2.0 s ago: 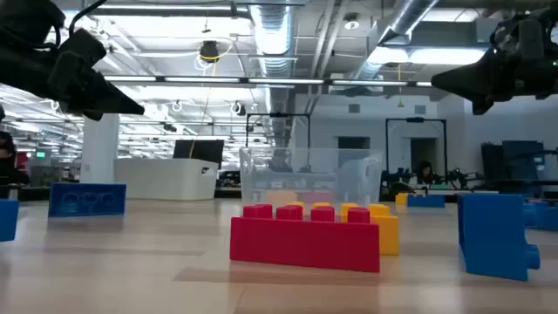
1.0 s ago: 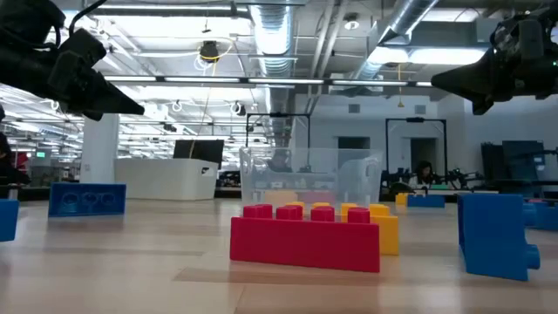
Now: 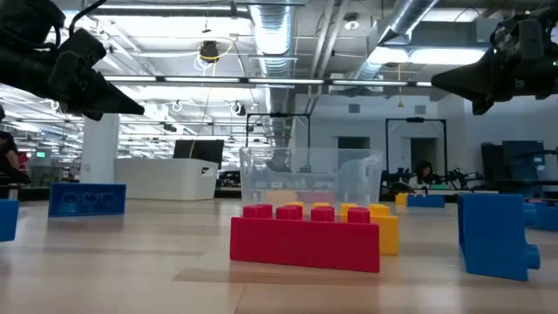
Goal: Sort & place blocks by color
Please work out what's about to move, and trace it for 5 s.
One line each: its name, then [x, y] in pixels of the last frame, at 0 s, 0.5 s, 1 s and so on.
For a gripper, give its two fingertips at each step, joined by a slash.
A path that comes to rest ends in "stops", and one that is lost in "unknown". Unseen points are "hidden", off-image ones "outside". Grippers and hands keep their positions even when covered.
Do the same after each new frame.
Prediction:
blue building block: [87, 200] [87, 200] [87, 200] [87, 200] [87, 200] [87, 200] [87, 200] [87, 200] [87, 200] [80, 201] [88, 181]
robot's left gripper: [142, 114]/[142, 114] [142, 114]/[142, 114] [142, 114]/[142, 114] [143, 114]/[143, 114] [145, 112]/[145, 112] [148, 22]/[148, 22] [181, 41]/[180, 35] [185, 107]/[183, 89] [138, 124]/[133, 110] [99, 197]/[91, 195] [80, 207]/[72, 208]

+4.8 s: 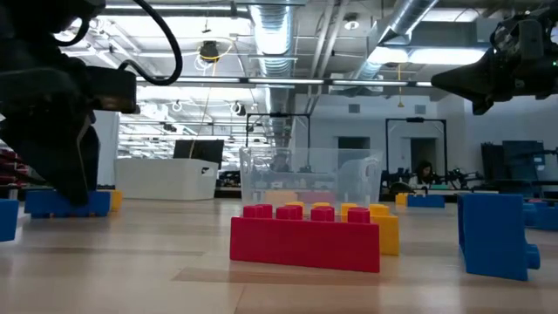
blue building block: [68, 203] [119, 147] [162, 111] [181, 128] hidden hidden hidden hidden hidden hidden hidden
robot's left gripper: [92, 204]/[85, 203] [106, 182]/[100, 180] [179, 91]/[181, 93] [182, 130]/[184, 131] [184, 167]/[187, 168] [185, 141]/[192, 141] [203, 35]/[204, 23] [210, 43]/[210, 31] [225, 36]/[225, 24] [224, 19]/[225, 9] [235, 23]/[236, 15]
robot's right gripper: [432, 84]/[431, 87] [432, 84]/[431, 87] [432, 84]/[431, 87] [432, 84]/[431, 87] [432, 84]/[431, 87] [432, 84]/[431, 87] [432, 84]/[431, 87] [432, 79]/[431, 81] [437, 41]/[436, 45] [412, 45]/[414, 51] [382, 115]/[394, 121]

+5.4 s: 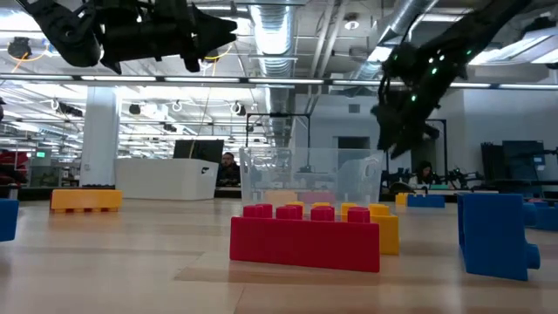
yellow building block: [409, 199] [409, 199] [435, 139] [461, 80] [477, 44] hidden hidden hidden hidden hidden hidden
robot's left gripper: [235, 36]/[237, 26] [237, 39]/[237, 29] [237, 37]/[237, 27] [235, 29]/[235, 17] [233, 13]/outside outside outside outside stops
robot's right gripper: [378, 156]/[394, 159] [400, 197]/[419, 196] [411, 201]/[419, 201] [415, 114]/[422, 118] [549, 17]/[542, 40] outside outside outside outside outside outside

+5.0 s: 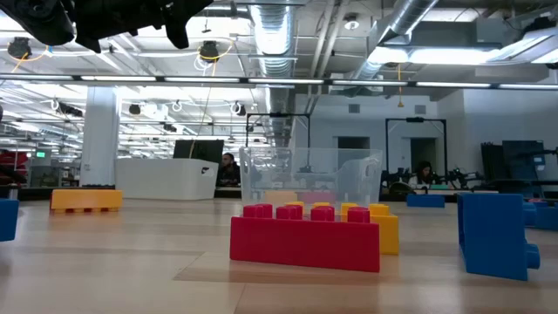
yellow building block: hidden hidden hidden hidden hidden hidden hidden hidden [425, 181] [435, 209] [435, 209]
robot's left gripper: outside outside outside outside outside outside outside [288, 2]/outside [288, 6]/outside [288, 12]/outside [288, 12]/outside
robot's right gripper: outside outside outside outside outside outside outside outside [404, 11]/[433, 56] [396, 40]/[430, 78] [390, 13]/[420, 63]

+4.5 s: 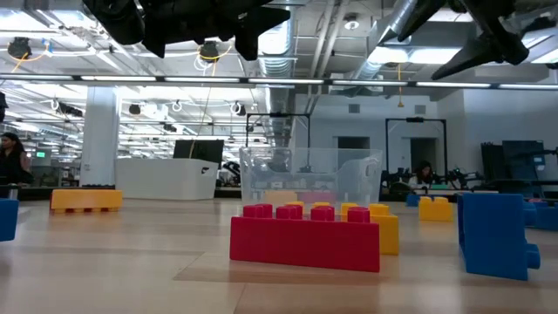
yellow building block: [435, 209] [435, 209] [435, 209] [435, 209] [438, 209] [430, 173] [423, 147] hidden hidden hidden hidden
robot's left gripper: [288, 12]/outside [288, 12]/outside [288, 14]/outside [288, 14]/outside [288, 17]/outside [288, 18]/outside [288, 20]/[279, 1] [289, 15]/outside [289, 12]/outside outside [227, 43]/[226, 35]
robot's right gripper: [396, 40]/[430, 78] [390, 13]/[420, 63] [412, 32]/[425, 78] [426, 188]/[453, 191] [407, 204]/[447, 209] [424, 207]/[439, 208] [471, 94]/[474, 108] outside outside [468, 92]/[475, 106] [363, 105]/[374, 105]

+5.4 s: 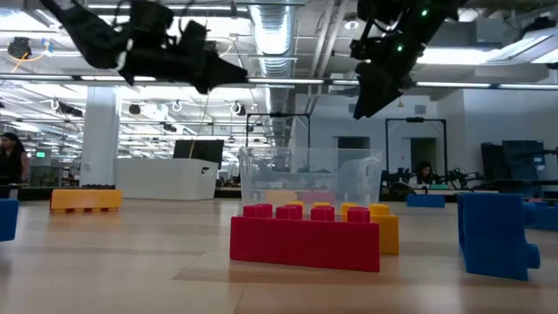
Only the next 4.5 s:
red building block: hidden hidden hidden hidden hidden [72, 201] hidden hidden [103, 191] [227, 106]
robot's left gripper: [246, 80]/[248, 75] [274, 125]/[277, 119] [275, 123]/[277, 119] [169, 175]/[168, 176] [119, 174]/[109, 177] [100, 188]/[88, 193] [119, 159]/[119, 161] [87, 189]/[92, 194] [96, 196]/[97, 198] [232, 101]/[233, 96]
robot's right gripper: [355, 118]/[367, 115] [367, 128]/[378, 126] [390, 121]/[399, 120] [403, 96]/[416, 99] [397, 88]/[409, 92] [396, 89]/[408, 93] [395, 87]/[407, 92] [394, 87]/[406, 91] [391, 85]/[403, 90] [390, 83]/[404, 86]

